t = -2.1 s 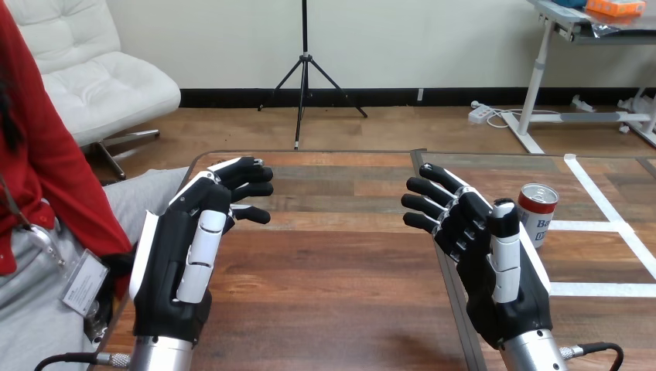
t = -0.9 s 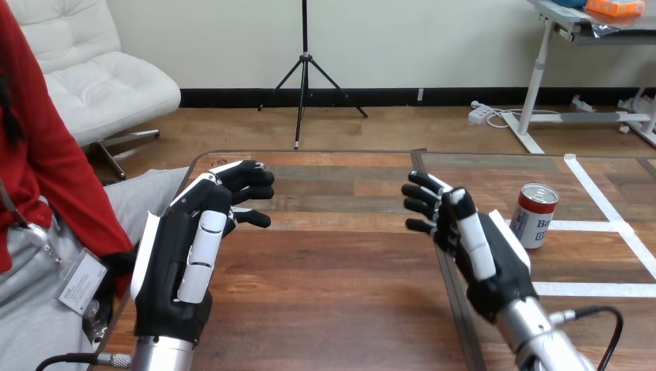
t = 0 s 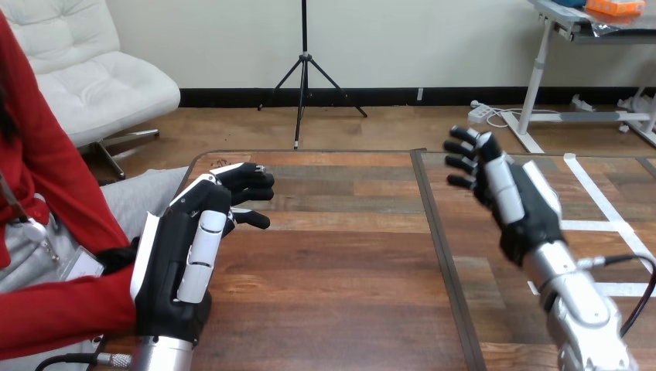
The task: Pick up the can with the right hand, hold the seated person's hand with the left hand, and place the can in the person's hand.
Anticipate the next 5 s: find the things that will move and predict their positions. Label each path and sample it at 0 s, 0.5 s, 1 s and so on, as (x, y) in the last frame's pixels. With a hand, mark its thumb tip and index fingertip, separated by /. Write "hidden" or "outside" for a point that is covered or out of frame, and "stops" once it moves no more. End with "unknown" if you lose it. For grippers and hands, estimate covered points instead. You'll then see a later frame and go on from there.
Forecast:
left robot hand: (219, 189)/(263, 168) (222, 189)/(266, 170) (224, 190)/(267, 170) (226, 189)/(268, 171) (227, 189)/(269, 171) (229, 189)/(270, 172) (230, 189)/(270, 173) (232, 189)/(271, 174) (236, 189)/(272, 175) stops
right robot hand: (486, 135)/(451, 131) (506, 104)/(472, 104) (516, 76)/(484, 84) (516, 60)/(499, 67) (511, 51)/(520, 56) (504, 64)/(531, 66) (495, 92)/(534, 92) (487, 119)/(538, 113) (484, 143)/(549, 118) (483, 155)/(551, 124) (483, 165)/(551, 131)
human hand: (203, 252)/(201, 269) (255, 240)/(255, 258) (263, 247)/(258, 267) stops

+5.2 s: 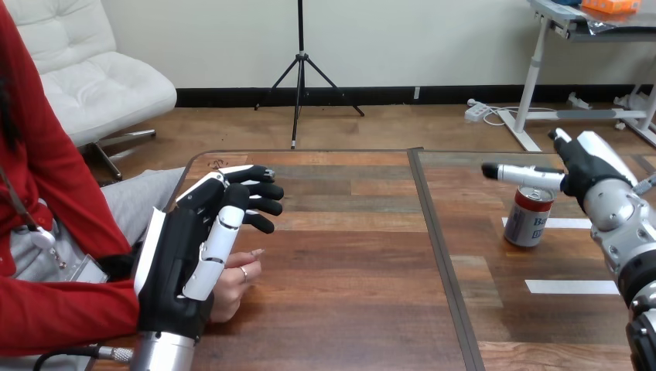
red and white can: (530, 214) (530, 214) (530, 214) (530, 215) (528, 217) (527, 219) (525, 221) (524, 223) (524, 226) (523, 228) (520, 233)
left robot hand: (239, 187)/(274, 173) (239, 186)/(274, 174) (240, 186)/(274, 175) (240, 185)/(275, 176) (240, 185)/(275, 177) (240, 185)/(275, 179) (240, 184)/(275, 182) (242, 185)/(277, 186) stops
right robot hand: (483, 169)/(551, 133) (483, 185)/(547, 148) (483, 201)/(543, 163) (484, 214)/(538, 176) (485, 220)/(533, 179) (485, 226)/(528, 182) (487, 232)/(524, 186) (491, 236)/(523, 189) (493, 237)/(522, 192) (494, 237)/(521, 195) (497, 235)/(520, 198)

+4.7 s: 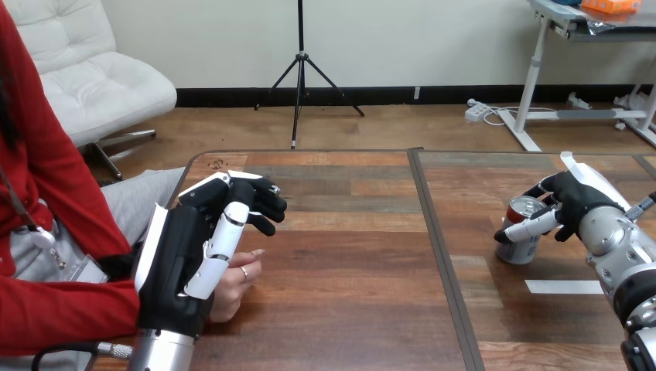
red and white can: (522, 230) (519, 234) (518, 236) (516, 237) (511, 237) (511, 237) (509, 236) (502, 230) (496, 225) (492, 222) (491, 221)
left robot hand: (243, 183)/(279, 190) (242, 183)/(277, 191) (239, 184)/(275, 193) (237, 185)/(272, 196) (234, 185)/(269, 196) (232, 184)/(266, 196) (239, 187)/(269, 196) (270, 205)/(276, 195) (279, 235)/(258, 176) (277, 261)/(247, 174) (274, 285)/(249, 189)
right robot hand: (495, 237)/(521, 196) (497, 234)/(519, 199) (495, 232)/(518, 201) (492, 232)/(516, 202) (488, 233)/(511, 202) (487, 234)/(509, 202) (485, 232)/(507, 201) (479, 227)/(500, 195) (474, 224)/(493, 190) (471, 221)/(488, 188) (470, 220)/(487, 187)

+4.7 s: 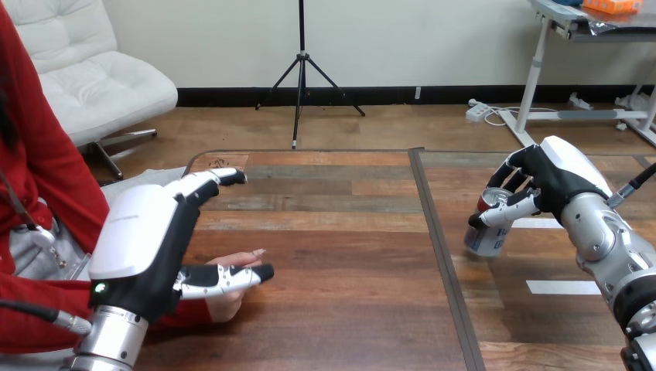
left robot hand: (273, 271)/(245, 178) (274, 295)/(252, 196) (269, 312)/(254, 213) (254, 322)/(245, 226) (233, 329)/(226, 236) (225, 328)/(214, 234) (218, 327)/(203, 232) (213, 324)/(199, 234) (210, 322)/(198, 243) (208, 322)/(199, 252) (210, 321)/(196, 255)
human hand: (264, 250)/(258, 267) (264, 250)/(258, 267) (264, 250)/(258, 267) (264, 250)/(258, 267) (264, 250)/(258, 267) (266, 251)/(260, 268) (267, 252)/(261, 269) (276, 259)/(268, 276) (286, 267)/(276, 283) (289, 269)/(278, 284) (292, 269)/(280, 285)

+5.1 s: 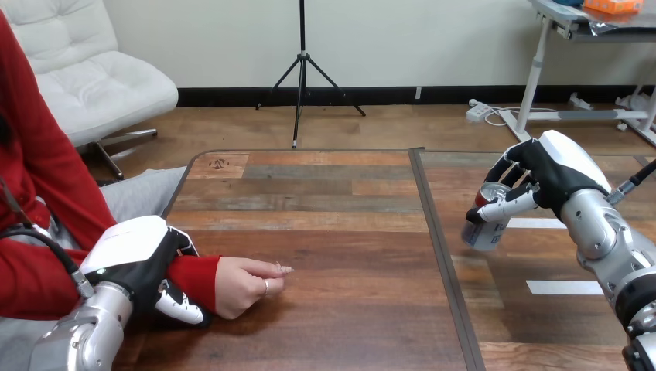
red and white can: (488, 216) (488, 216) (487, 215) (486, 214) (480, 212) (463, 211) (439, 214) (423, 218) (401, 224) (385, 226) (374, 225)
left robot hand: (210, 321)/(196, 255) (209, 320)/(193, 257) (209, 320)/(192, 258) (208, 319)/(190, 259) (210, 314)/(191, 256) (217, 298)/(197, 239) (227, 286)/(205, 229) (231, 285)/(210, 228) (234, 284)/(213, 226) (237, 282)/(216, 225) (241, 281)/(219, 225)
right robot hand: (466, 215)/(485, 181) (467, 215)/(485, 181) (466, 214)/(484, 181) (465, 213)/(482, 180) (459, 210)/(477, 177) (443, 209)/(461, 176) (420, 213)/(437, 179) (406, 217)/(421, 183) (382, 223)/(398, 190) (368, 226)/(382, 192) (358, 225)/(370, 191)
human hand: (292, 270)/(281, 285) (291, 271)/(281, 286) (287, 264)/(280, 279) (284, 258)/(281, 272) (285, 253)/(286, 262) (291, 235)/(299, 242) (300, 222)/(322, 238) (304, 221)/(332, 241) (304, 219)/(337, 242) (306, 217)/(341, 241) (309, 214)/(345, 243)

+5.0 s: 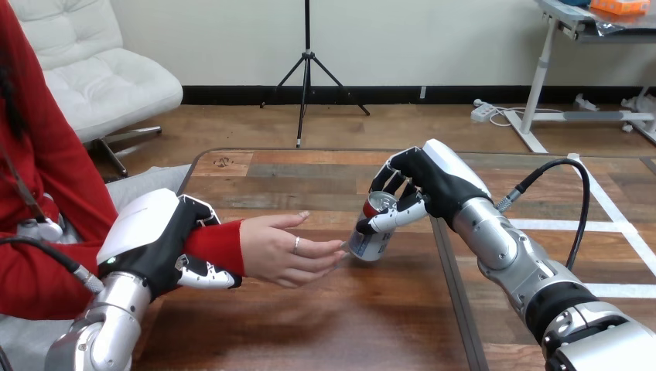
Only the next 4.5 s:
red and white can: (374, 225) (368, 218) (354, 203) (341, 189) (333, 179) (329, 175) stops
left robot hand: (241, 281)/(219, 225) (245, 279)/(223, 222) (251, 275)/(229, 220) (256, 272)/(233, 217) (260, 270)/(237, 216) (261, 269)/(239, 215) (262, 265)/(239, 211) (262, 260)/(238, 207) stops
right robot hand: (358, 225)/(370, 191) (351, 218)/(363, 183) (337, 206)/(348, 168) (325, 195)/(334, 154) (317, 187)/(323, 143) (312, 182)/(318, 138) stops
human hand: (309, 214)/(345, 243) (313, 212)/(351, 242) (314, 204)/(356, 239) (313, 195)/(359, 234) (308, 180)/(354, 220) (305, 174)/(350, 208) (307, 175)/(347, 204) stops

